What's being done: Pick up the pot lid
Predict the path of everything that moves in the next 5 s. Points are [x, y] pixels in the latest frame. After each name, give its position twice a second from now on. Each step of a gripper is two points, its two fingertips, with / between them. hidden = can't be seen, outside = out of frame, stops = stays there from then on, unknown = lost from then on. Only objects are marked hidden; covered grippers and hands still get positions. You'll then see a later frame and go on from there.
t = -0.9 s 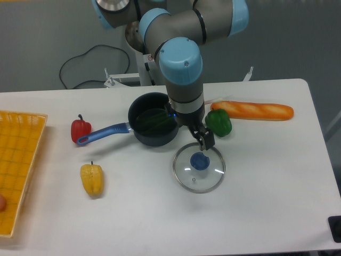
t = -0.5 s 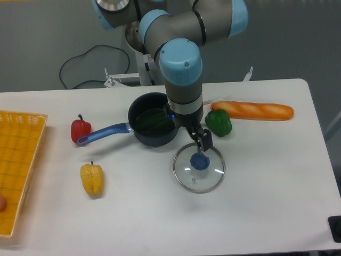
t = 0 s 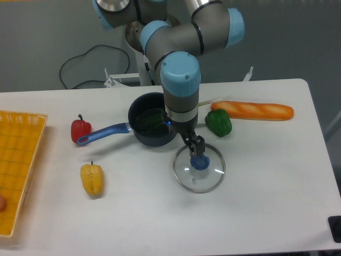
gripper: [193, 153]/[173, 132] [189, 165]/[170, 144] [204, 165]/[181, 147] [207, 164]/[183, 149] [209, 168]/[185, 153] [213, 170]/[189, 155] [213, 169]/[190, 155] [212, 170]/[189, 155] [212, 170]/[189, 155] [212, 170]/[189, 155] [207, 168]/[194, 160]

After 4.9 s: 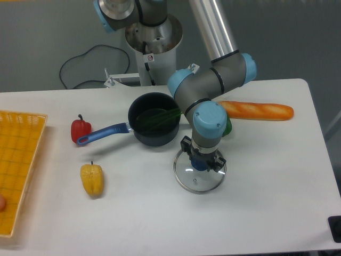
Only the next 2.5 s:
glass pot lid with blue knob: [200, 169] [202, 169] [197, 165] [191, 161] [188, 156] [185, 152]
gripper: [207, 168]/[193, 159] [208, 168]/[199, 162] [203, 171]/[194, 164] [195, 159]/[186, 151] [193, 156]/[185, 148] [189, 151]/[180, 142]

